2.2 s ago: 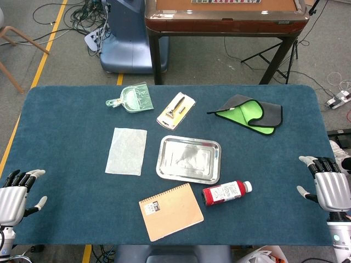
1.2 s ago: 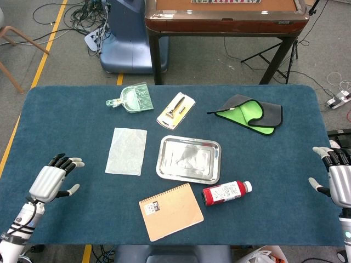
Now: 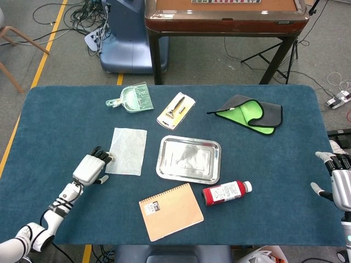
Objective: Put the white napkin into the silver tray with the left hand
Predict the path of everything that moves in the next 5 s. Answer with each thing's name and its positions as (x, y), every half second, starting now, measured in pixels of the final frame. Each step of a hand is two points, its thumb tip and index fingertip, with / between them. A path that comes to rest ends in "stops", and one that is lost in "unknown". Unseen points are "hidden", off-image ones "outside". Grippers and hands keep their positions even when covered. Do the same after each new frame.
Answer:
white napkin: (126, 151) (126, 151) (127, 151) (128, 150) (129, 149) (130, 148) (131, 147) (131, 145) (140, 143) (170, 154) (187, 165)
left robot hand: (108, 176)/(113, 158) (108, 174)/(114, 157) (108, 173)/(114, 156) (109, 172)/(115, 156) (111, 171)/(116, 156) (114, 170)/(119, 156) (117, 166)/(120, 156) (118, 163)/(119, 157) (126, 159)/(125, 157) (150, 164)/(150, 161) (165, 172)/(165, 169)
right robot hand: (312, 184)/(316, 153) (312, 184)/(317, 154) (314, 185)/(319, 155) (317, 187)/(322, 157) (319, 188)/(325, 158) (319, 188)/(326, 159) (320, 189)/(327, 159) (321, 189)/(328, 159) (322, 189)/(329, 159) (323, 190)/(332, 160) (324, 191)/(333, 161)

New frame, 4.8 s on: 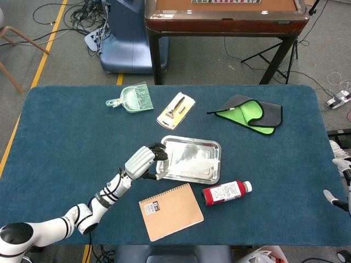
white napkin: (189, 167) (184, 162) (178, 158) (178, 161) (182, 166) (180, 162) (177, 156) (172, 153) stops
left robot hand: (166, 172)/(166, 169) (163, 172)/(164, 168) (158, 169)/(160, 165) (159, 168)/(163, 165) (165, 172)/(169, 172) (163, 166)/(168, 163) (158, 156)/(166, 150) (154, 146)/(164, 134) (147, 144)/(162, 128) (139, 146)/(156, 124) (151, 160)/(168, 141)

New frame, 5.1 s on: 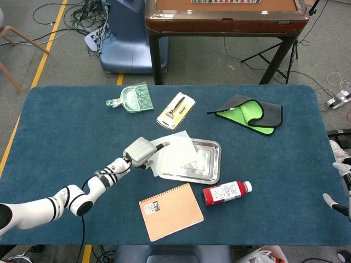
white napkin: (169, 153) (169, 153) (169, 153) (176, 157) (182, 163) (186, 165) (186, 165) (186, 165) (186, 162) (187, 160) (188, 159)
left robot hand: (152, 162)/(169, 143) (163, 164)/(180, 147) (162, 161)/(177, 144) (166, 169)/(182, 151) (171, 171)/(188, 155) (170, 171)/(187, 155) (159, 174)/(172, 161) (159, 175)/(171, 165) (158, 173)/(171, 161) (161, 171)/(172, 159) (159, 168)/(172, 155)
right robot hand: (324, 194)/(333, 164) (325, 194)/(334, 164) (326, 195)/(336, 165) (327, 196)/(337, 166) (328, 196)/(337, 165) (326, 194)/(336, 164) (324, 194)/(334, 163) (326, 195)/(336, 165) (327, 196)/(338, 166) (330, 197)/(341, 167) (331, 196)/(342, 166)

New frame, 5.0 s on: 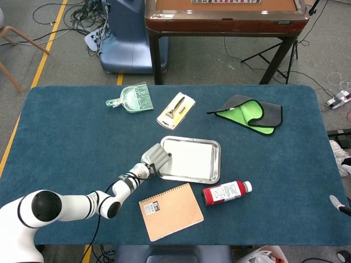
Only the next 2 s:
left robot hand: (159, 168)/(172, 155) (156, 165)/(168, 150) (117, 152)/(128, 130) (85, 160)/(89, 133) (72, 175)/(72, 145)
right robot hand: (331, 196)/(342, 166) (328, 194)/(338, 164) (315, 190)/(320, 159) (301, 188)/(301, 157) (290, 189)/(287, 154)

